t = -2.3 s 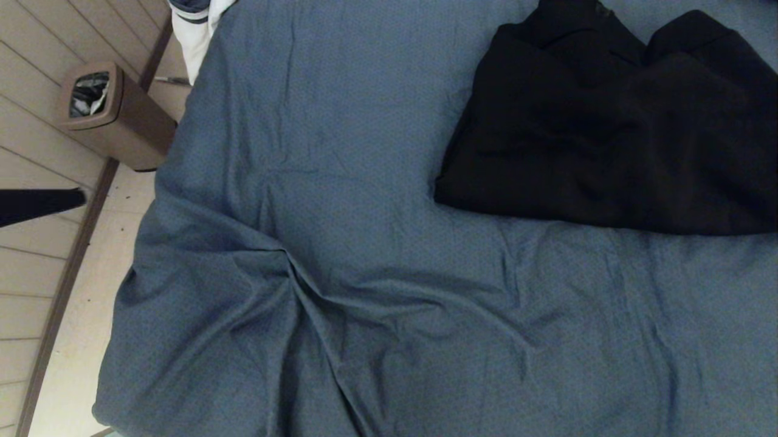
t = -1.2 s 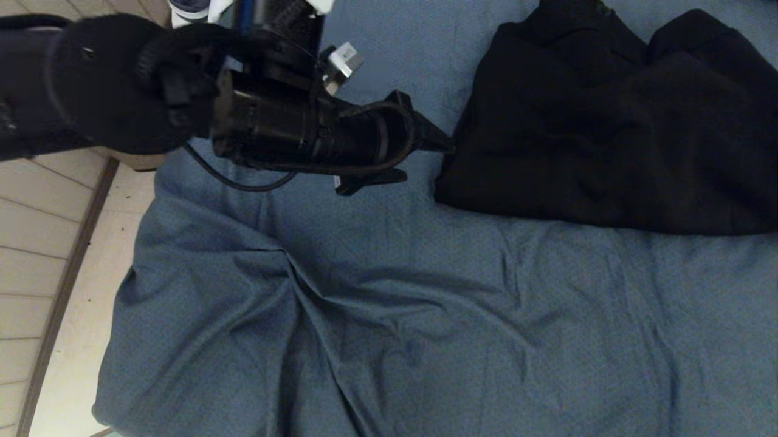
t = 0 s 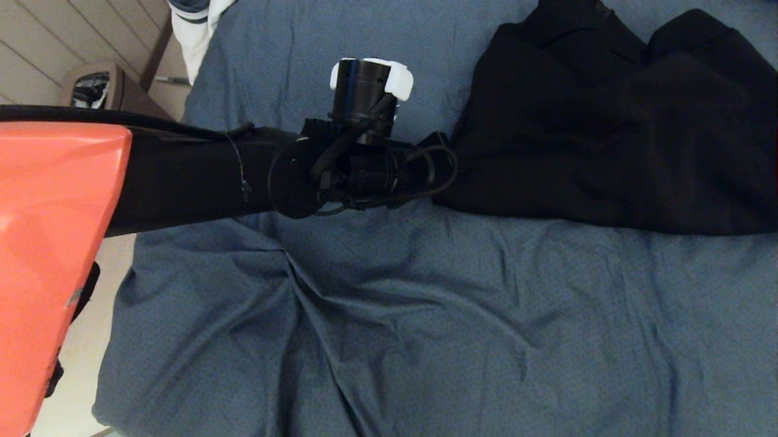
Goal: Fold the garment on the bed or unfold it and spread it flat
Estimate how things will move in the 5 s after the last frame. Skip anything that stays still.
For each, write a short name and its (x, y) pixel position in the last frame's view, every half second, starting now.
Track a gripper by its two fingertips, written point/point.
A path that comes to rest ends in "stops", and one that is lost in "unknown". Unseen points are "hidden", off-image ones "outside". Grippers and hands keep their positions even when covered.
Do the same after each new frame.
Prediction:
black hoodie: (620, 131) (613, 129) (589, 134) (544, 147) (511, 156) stops
robot's left gripper: (440, 177)/(469, 160) (442, 141)/(444, 139) (391, 133)/(393, 132) (306, 155)/(308, 153) (261, 164)/(266, 160) (237, 163)/(271, 136) (252, 90)/(266, 75) (287, 74)/(288, 74) (282, 76)/(307, 57) (274, 95)/(317, 65) (270, 105)/(320, 73)
robot's right gripper: outside outside outside outside outside outside (743, 106)/(745, 106) (696, 85)/(698, 86) (663, 69)/(689, 77) (623, 59)/(666, 74) (605, 82)/(637, 92)

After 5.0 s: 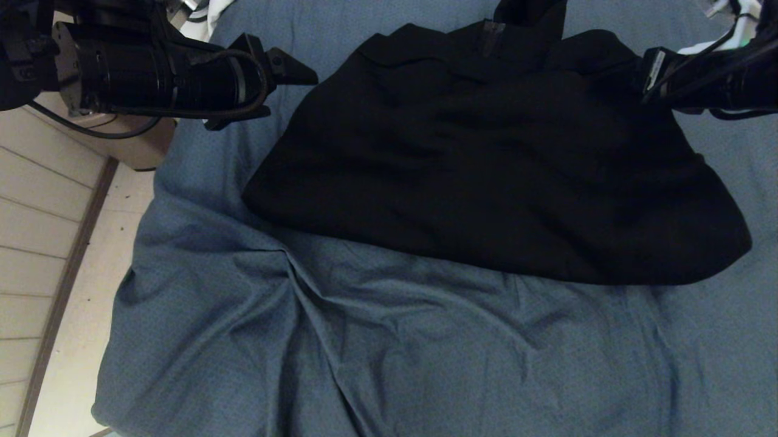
black hoodie: (506, 158) (525, 148) (541, 138) (539, 159) (531, 191) (525, 219) (524, 228) stops
robot's left gripper: (270, 105)/(320, 73) (268, 106)/(320, 72) (261, 116)/(315, 81) (255, 120)/(309, 84) (248, 130)/(303, 94) (243, 151)/(297, 119) (243, 170)/(297, 141) (249, 173)/(303, 146) (257, 139)/(310, 107) (284, 83)/(338, 42) (353, 48)/(401, 10)
robot's right gripper: (605, 82)/(637, 92) (638, 38)/(641, 39) outside outside outside (747, 434)/(745, 429) outside outside outside (728, 185)/(729, 184) (702, 157)/(704, 157)

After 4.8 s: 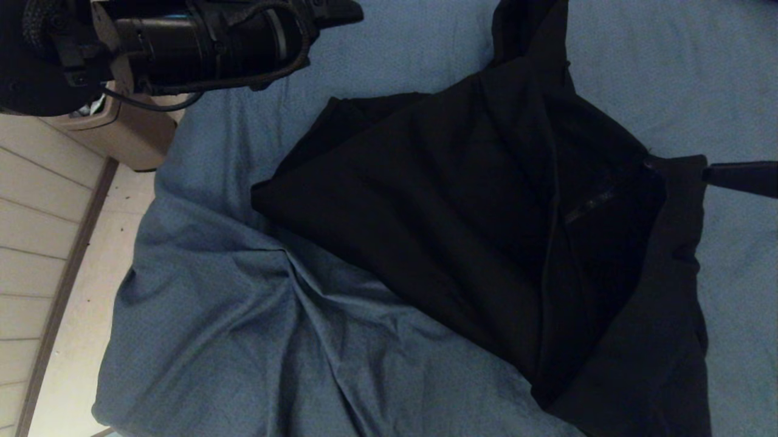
black hoodie: (524, 229) (524, 229) (524, 229) (524, 229) (524, 229) (524, 229) (524, 229) (524, 228) (521, 226) (509, 225) (489, 238)
robot's left gripper: (313, 54)/(370, 7) (401, 43)/(431, 20) (459, 71)/(464, 68) (453, 86)/(501, 68) (435, 83)/(497, 72) (435, 91)/(502, 85) (450, 88)/(518, 91) (487, 91)/(490, 91) (479, 64)/(481, 64) (415, 84)/(417, 84) (322, 139)/(325, 140)
robot's right gripper: (712, 166)/(713, 166) (689, 138)/(691, 138) (697, 131)/(699, 131) (695, 129)/(697, 129) (689, 139)/(691, 139) (685, 150)/(687, 150) (680, 160)/(682, 160) (681, 160)/(682, 160) (679, 149)/(680, 149) stops

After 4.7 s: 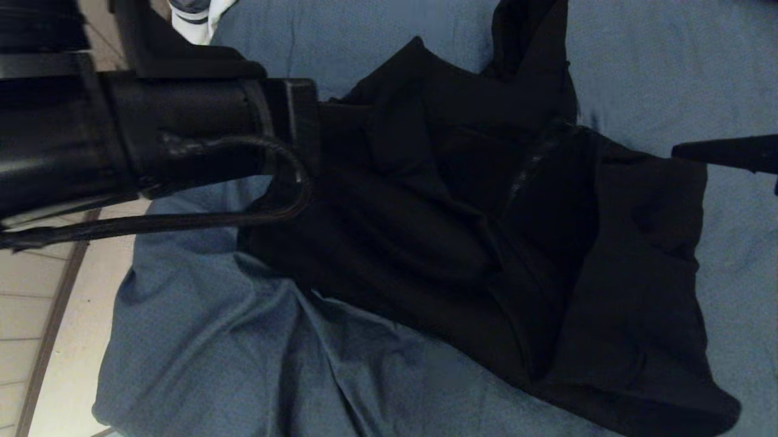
black hoodie: (503, 226) (476, 249) (465, 260) stops
robot's left gripper: (370, 104)/(372, 104) (279, 214)/(281, 216) (225, 337)/(227, 341) (201, 342)/(212, 379) (185, 264)/(211, 336) (308, 183)/(369, 188) (328, 167)/(385, 163) (339, 178)/(394, 174) (342, 178)/(396, 174) (344, 168)/(399, 162) (344, 166)/(400, 159)
robot's right gripper: (682, 148)/(684, 148) (675, 153)/(677, 153) (645, 170)/(647, 170) (638, 172)/(639, 172) (622, 167)/(624, 167) (524, 140)/(526, 140) (468, 145)/(470, 145) (472, 172)/(473, 172) (460, 214)/(462, 214) (484, 287)/(486, 287) (499, 300)/(501, 299)

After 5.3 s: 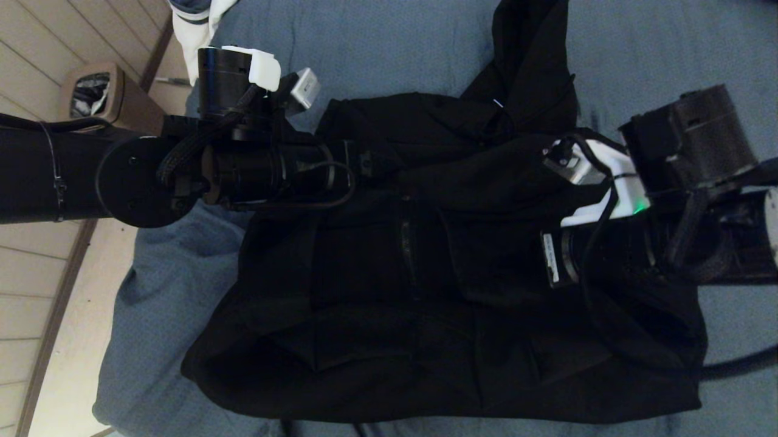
robot's left gripper: (344, 166)/(399, 160) (344, 165)/(399, 158) (341, 163)/(395, 156) (334, 155)/(387, 147) (335, 154)/(387, 145) (329, 161)/(382, 152) (324, 167)/(377, 160) (326, 155)/(381, 146) (337, 155)/(389, 144) (335, 157)/(386, 147) (334, 169)/(384, 159)
robot's right gripper: (513, 256)/(514, 255) (501, 239)/(503, 239) (480, 311)/(482, 310) (534, 383)/(536, 381) outside (563, 320)/(565, 319) (500, 237)/(502, 237) (544, 295)/(545, 294) (603, 431)/(605, 429) outside (667, 385)/(668, 383)

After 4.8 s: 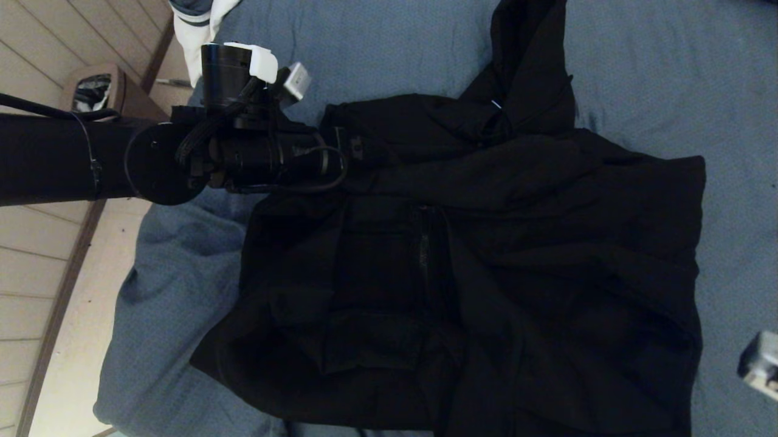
robot's left gripper: (335, 162)/(385, 152) (331, 179)/(382, 170) (331, 190)/(384, 181) (344, 229)/(405, 229) (333, 285)/(395, 302) (303, 203)/(359, 195) (292, 173)/(340, 158) (287, 162)/(330, 144) (283, 155)/(324, 133) (272, 145)/(313, 121) (271, 148)/(312, 124)
robot's right gripper: outside (587, 260)/(589, 259) (469, 219)/(471, 219) (446, 219)/(448, 218) (440, 219)/(442, 219) (445, 202)/(447, 201) (459, 193)/(461, 193) (467, 180)/(469, 179) (473, 174)/(475, 174) (471, 177)/(473, 177) (441, 199)/(473, 191)

